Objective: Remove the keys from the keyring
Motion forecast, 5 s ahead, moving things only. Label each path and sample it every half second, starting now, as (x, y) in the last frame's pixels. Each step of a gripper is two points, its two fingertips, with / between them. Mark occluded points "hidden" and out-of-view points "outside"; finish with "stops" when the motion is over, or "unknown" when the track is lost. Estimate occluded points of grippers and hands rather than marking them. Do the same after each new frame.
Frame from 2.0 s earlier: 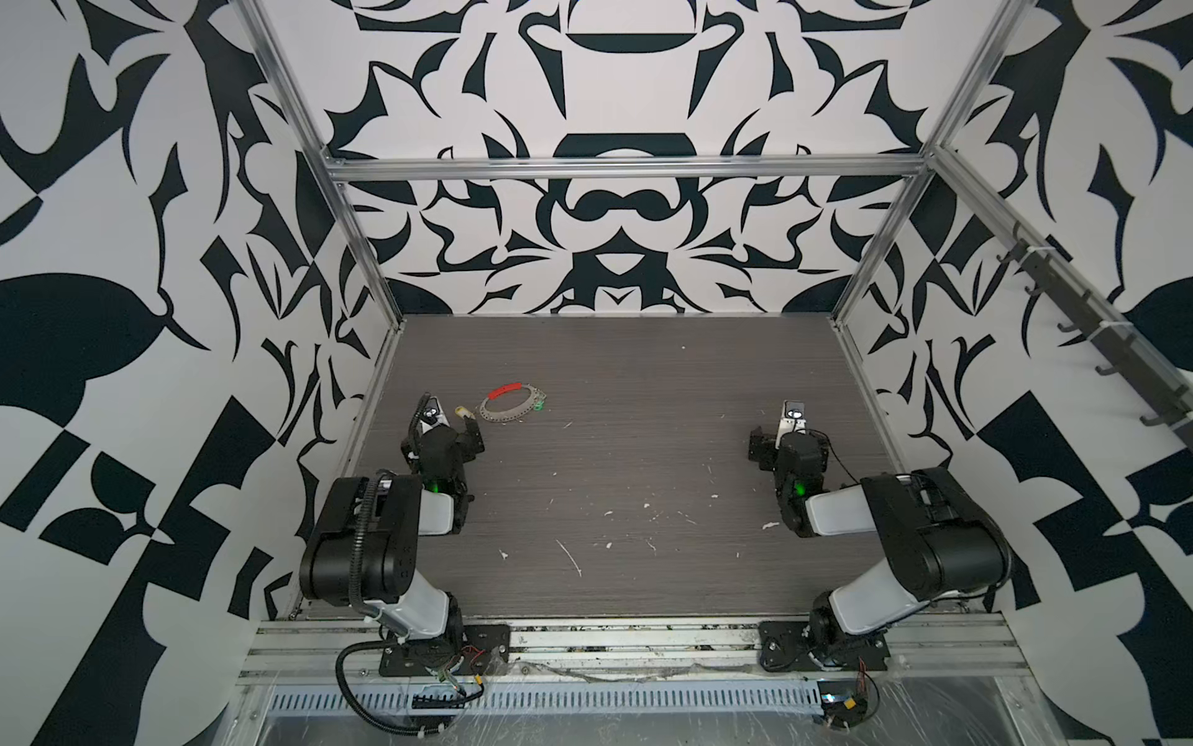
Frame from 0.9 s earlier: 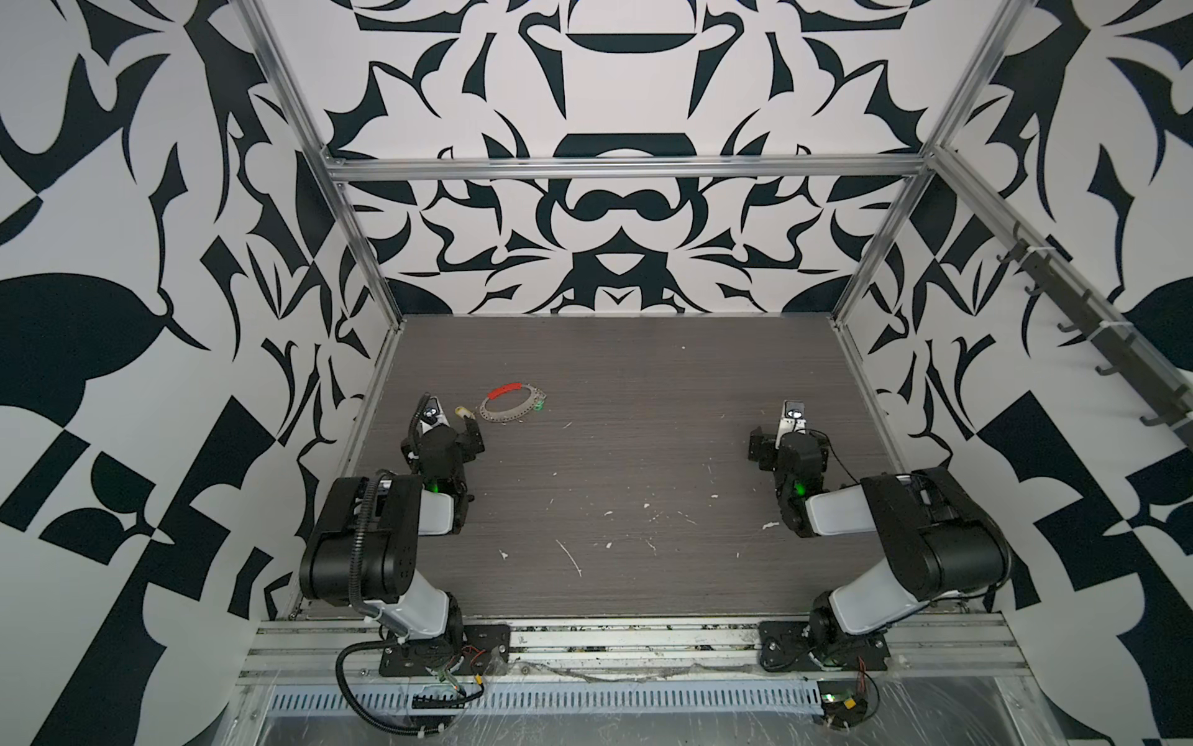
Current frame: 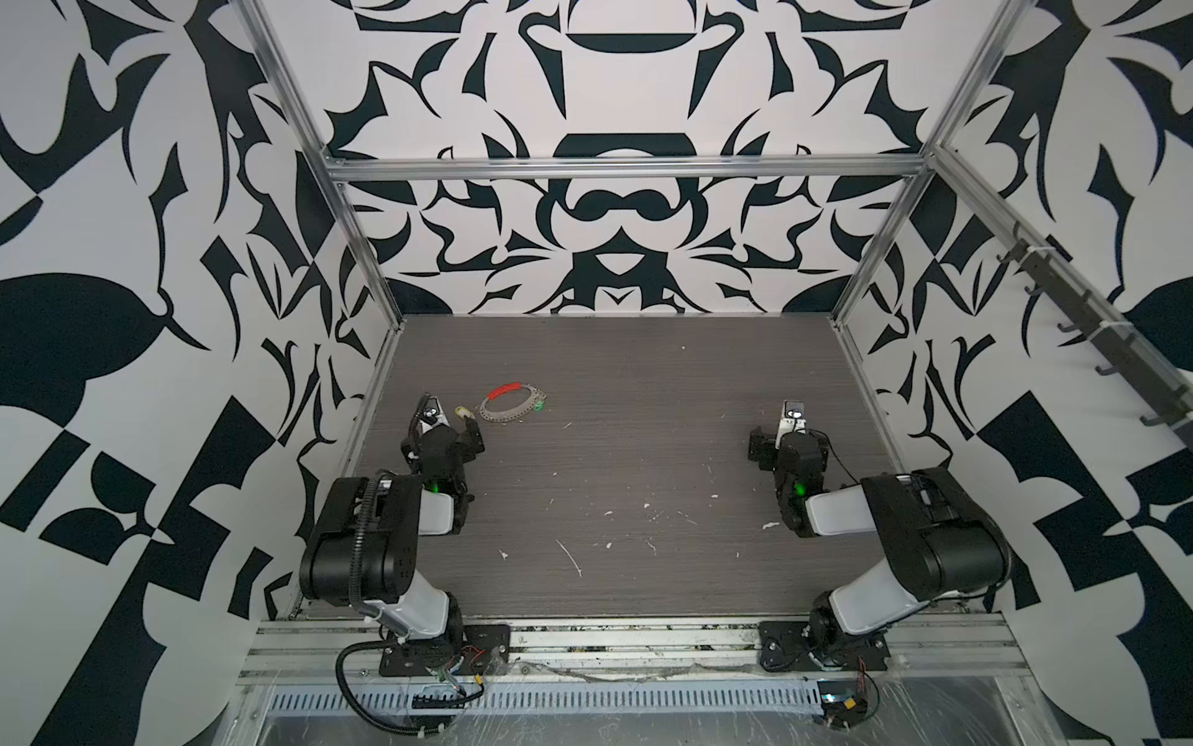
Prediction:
large metal keyring with red grip: (509, 401) (509, 401) (509, 401) (509, 401) (509, 401) (509, 401) (510, 401) (520, 401) (528, 401) (541, 401) (542, 401)
robot's left gripper: (418, 432)/(464, 418) (397, 404)/(443, 381) (398, 430)/(416, 387) (446, 383)/(470, 359) (496, 389)/(519, 377) (520, 384)/(541, 374) (528, 385)/(548, 375) (540, 388)/(562, 382) (546, 393)/(570, 392) (556, 380)/(578, 382) (560, 386)/(575, 388)
robot's right gripper: (761, 429)/(809, 433) (774, 397)/(824, 408) (771, 405)/(802, 429) (711, 420)/(737, 430) (697, 432)/(721, 439) stops

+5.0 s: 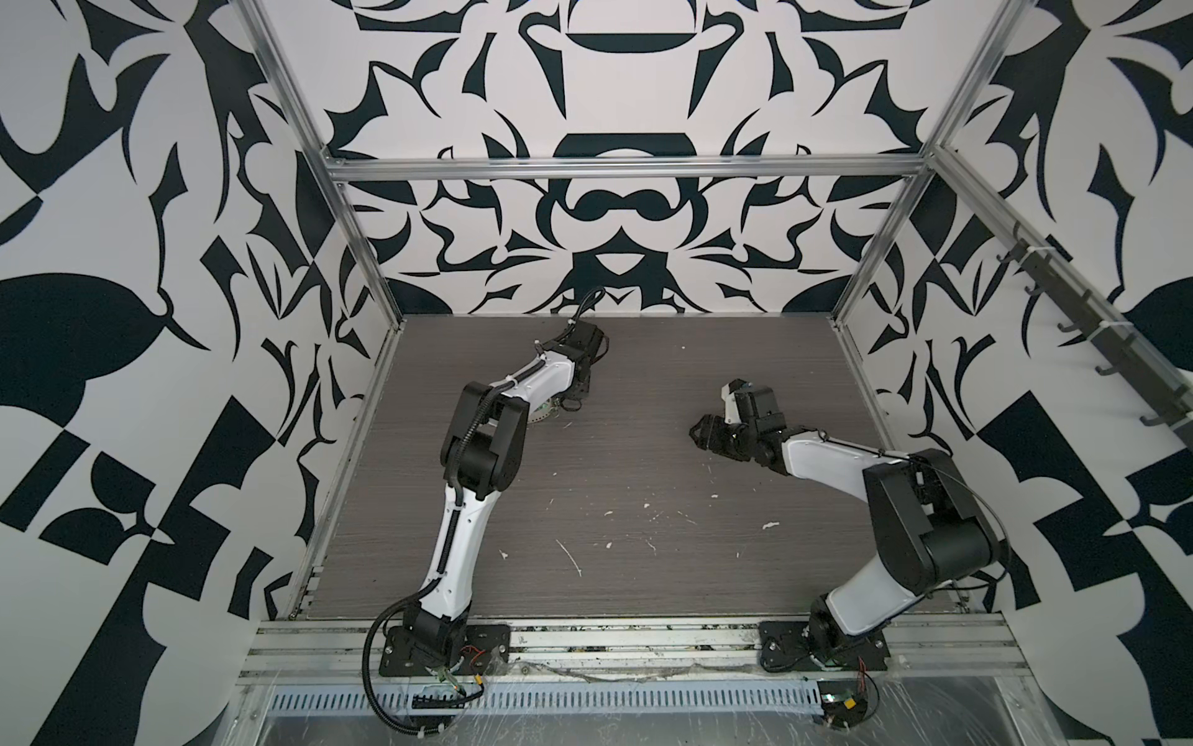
large metal keyring with red grip: (542, 401) (541, 402) (537, 406) (539, 413) (561, 425) (595, 444) (595, 444) (595, 444) (595, 444) (595, 446) (615, 440)
key with green tag: hidden hidden hidden hidden (576, 446) (617, 463) (617, 463) (617, 463) (617, 463) (617, 463) hidden
robot's left gripper: (560, 386)/(575, 388) (562, 391)/(573, 392) (561, 396)/(565, 396) (563, 404)/(563, 404) (594, 424)/(594, 424) (620, 442)/(632, 439) (582, 424)/(610, 418) (563, 428)/(594, 422) (562, 428)/(592, 422) (560, 428)/(591, 422) (578, 416)/(605, 415)
robot's right gripper: (691, 433)/(712, 440) (691, 433)/(712, 440) (690, 433)/(712, 440) (690, 433)/(710, 440) (685, 436)/(705, 443) (680, 447)/(698, 454) (636, 432)/(642, 437) (619, 440)/(624, 445) (621, 445)/(622, 446) (623, 436)/(624, 436) (628, 416)/(628, 416)

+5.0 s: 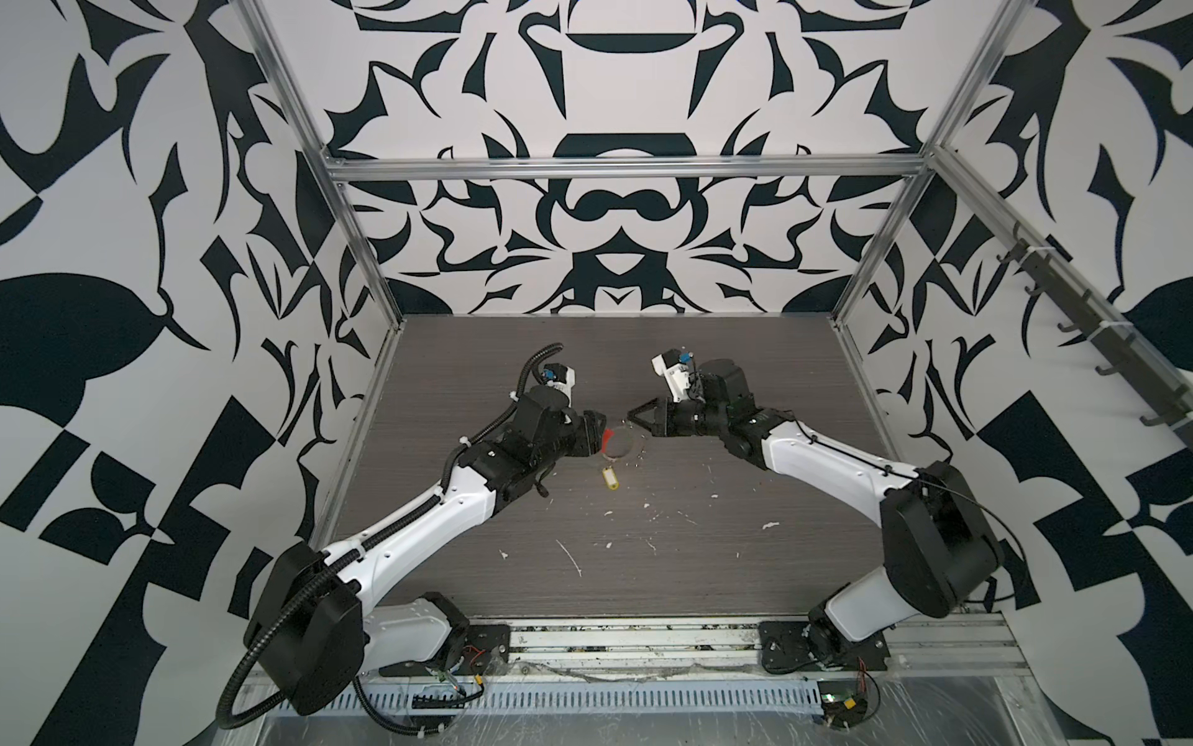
large metal keyring with red grip: (615, 440) (621, 435) (631, 442) (648, 450) (643, 437) (624, 411) (617, 399) (617, 398) (617, 397) (617, 397) (627, 415)
key with yellow tag: (610, 477) (624, 480) (635, 477) (666, 499) (664, 485) (641, 449) stops
key with green tag: hidden (639, 429) (638, 421) (640, 409) (622, 397) (592, 385) (580, 377) (578, 374) (578, 373) (578, 373) (602, 405)
robot's left gripper: (578, 416)/(605, 415) (611, 410)/(632, 415) (626, 420)/(643, 427) (637, 425)/(642, 427) (636, 425)/(637, 425) (603, 399)/(603, 398) (593, 388)/(593, 388) (591, 387)/(591, 385) (591, 386)/(591, 385) (591, 385)/(591, 384) (585, 392)/(587, 376)
robot's right gripper: (628, 416)/(628, 416) (639, 414)/(639, 414) (643, 410)/(643, 410) (647, 407)/(647, 406) (660, 406)/(673, 404) (676, 411)/(691, 406) (657, 439)/(671, 430) (648, 443)/(659, 436) (645, 431)/(653, 425) (647, 426)/(647, 425) (651, 423)/(651, 423)

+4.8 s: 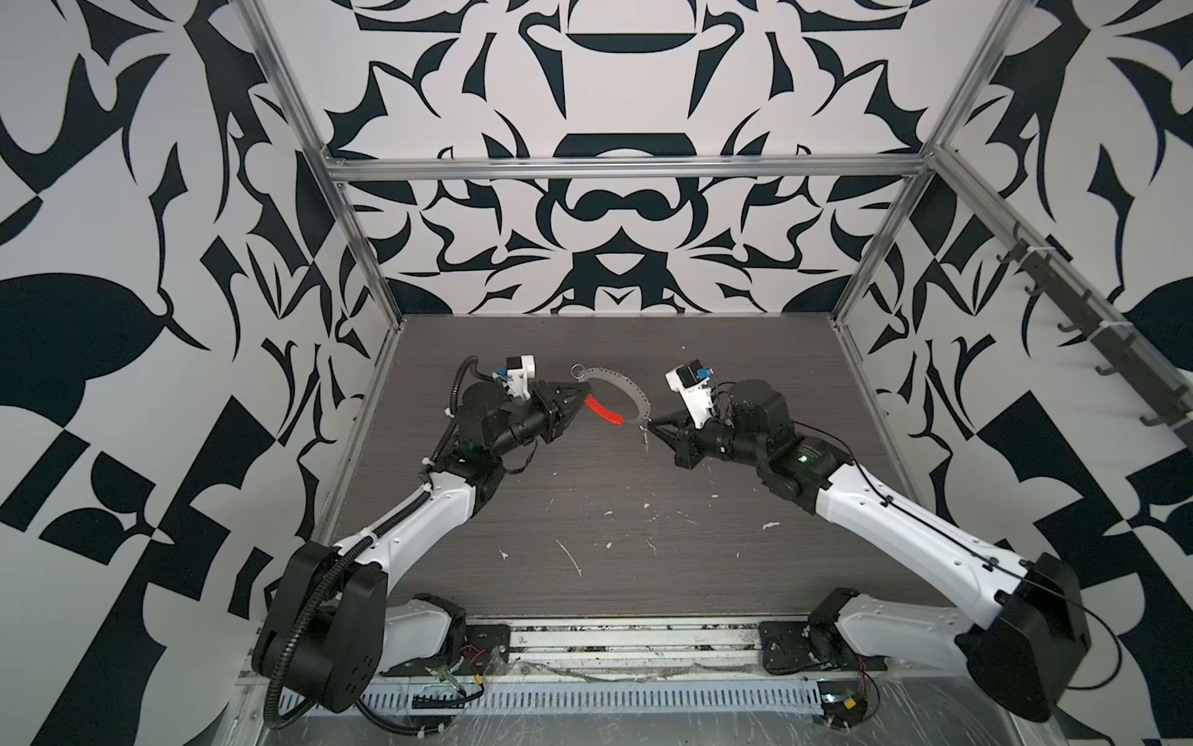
large metal keyring with red grip: (615, 397) (652, 452) (631, 467) (630, 466) (659, 472) (639, 474) (639, 474) (643, 475) (640, 462) (636, 446) (641, 450)
key with green tag: (576, 373) (653, 469) (623, 497) (600, 486) (668, 508) (631, 509) (627, 500) (635, 505) (630, 495) (626, 482) (636, 487)
robot's left gripper: (589, 386)/(589, 382) (563, 392)/(572, 378) (609, 394)/(617, 397) (632, 408)/(638, 416) (636, 421)/(640, 426) (639, 424)/(642, 428) (641, 428)/(644, 431) (647, 431)/(647, 431) (643, 416)/(643, 416) (636, 396)/(636, 396) (637, 395)/(637, 395)
robot's right gripper: (649, 426)/(649, 425) (654, 424)/(655, 424) (647, 436)/(647, 435) (650, 435)/(650, 435) (652, 435)/(652, 435) (652, 435)/(652, 435) (652, 436)/(652, 435) (652, 435)/(653, 435) (665, 425)/(669, 410) (660, 422)/(665, 406) (652, 427)/(658, 409)

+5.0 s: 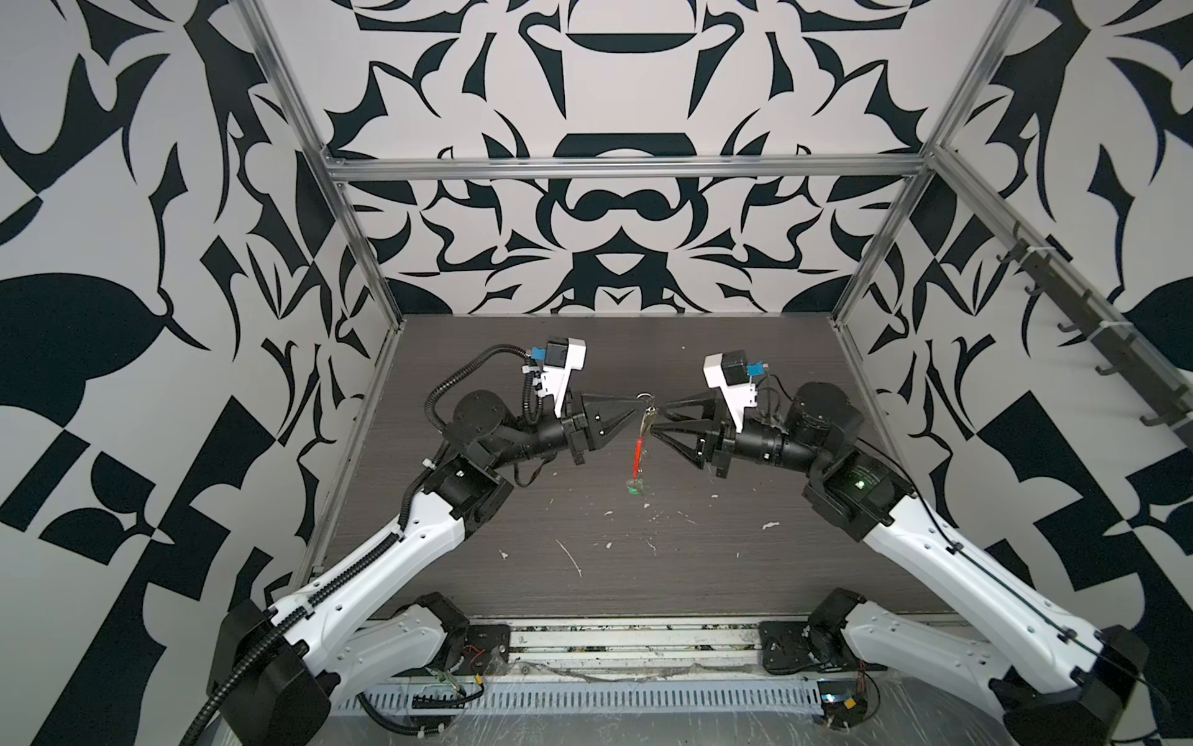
key with green tag: (636, 487) (643, 492) (639, 494) (635, 488) (630, 478) (642, 433) (650, 485) (641, 504) (639, 498) (645, 500) (639, 480)
robot's left gripper: (637, 395)/(637, 395) (638, 396)/(638, 396) (637, 395)/(637, 395) (636, 395)/(636, 395) (638, 403)/(638, 403) (636, 420)/(636, 420) (634, 421)/(634, 421) (630, 424)/(630, 424) (628, 418)/(628, 418) (616, 399)/(616, 399) (612, 393)/(612, 393)
robot's right gripper: (652, 427)/(658, 409) (645, 427)/(649, 413) (647, 422)/(648, 421) (642, 428)/(642, 427) (642, 432)/(643, 430) (652, 440)/(652, 438) (649, 445)/(649, 443) (651, 440)/(651, 438) (654, 430)/(658, 414) (674, 423)/(683, 401) (645, 444)/(655, 420)

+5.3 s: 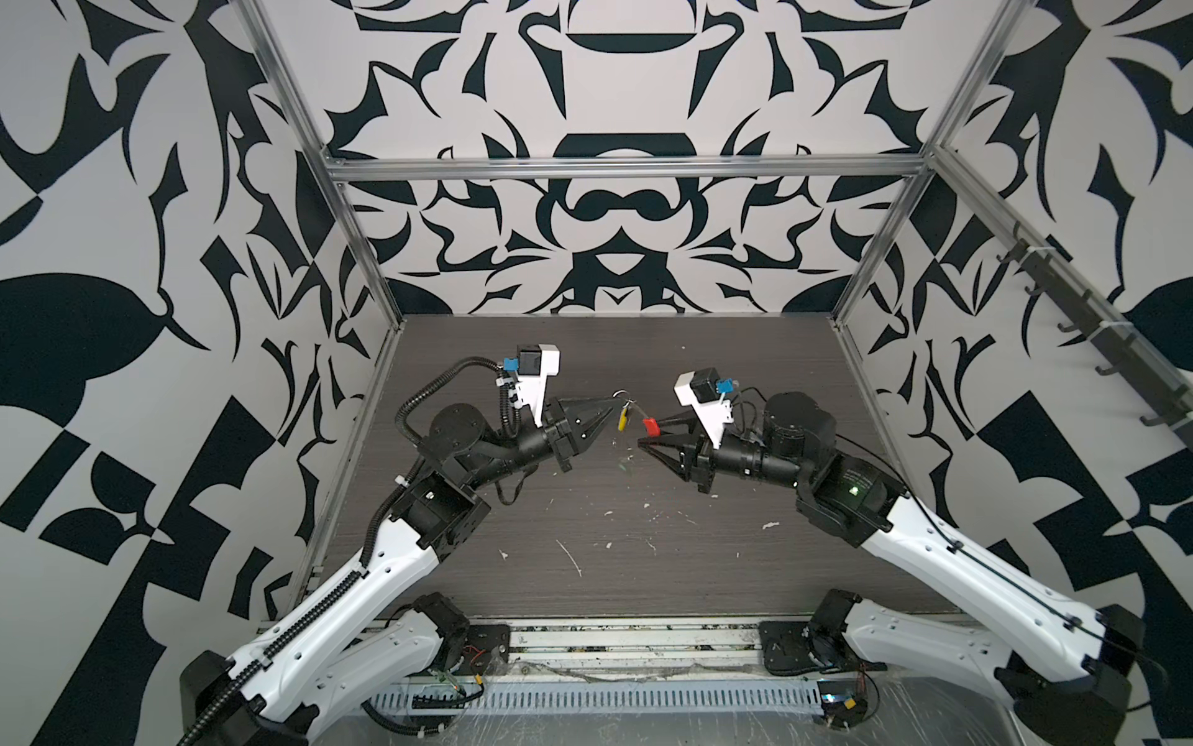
large metal keyring with red grip: (638, 433) (634, 429) (633, 427) (628, 429) (617, 446) (632, 458) (629, 463) (625, 463) (632, 469) (638, 478) (643, 487)
key with yellow tag: (623, 416) (624, 410) (622, 408) (621, 411) (622, 424) (629, 436) (630, 440) (630, 438) (637, 444) (645, 455) (654, 461)
key with green tag: (628, 461) (629, 480) (635, 482) (632, 474) (602, 485) (633, 495) (632, 499) (619, 503) (633, 507) (636, 515) (636, 528)
robot's left gripper: (612, 392)/(612, 392) (611, 390)/(611, 390) (610, 384)/(610, 384) (610, 384)/(610, 384) (614, 397)/(614, 397) (616, 406)/(616, 406) (619, 410)/(619, 410) (619, 409)/(619, 409) (619, 408)/(619, 408) (615, 409)/(620, 418) (629, 422)/(634, 431)
robot's right gripper: (639, 442)/(646, 428) (638, 434)/(639, 432) (637, 433)/(638, 431) (632, 440)/(636, 433) (653, 456)/(664, 433) (647, 414)/(651, 397) (640, 411)/(640, 400) (638, 414)/(637, 407) (633, 416)/(632, 414) (636, 427)/(636, 426) (648, 440)/(648, 439)

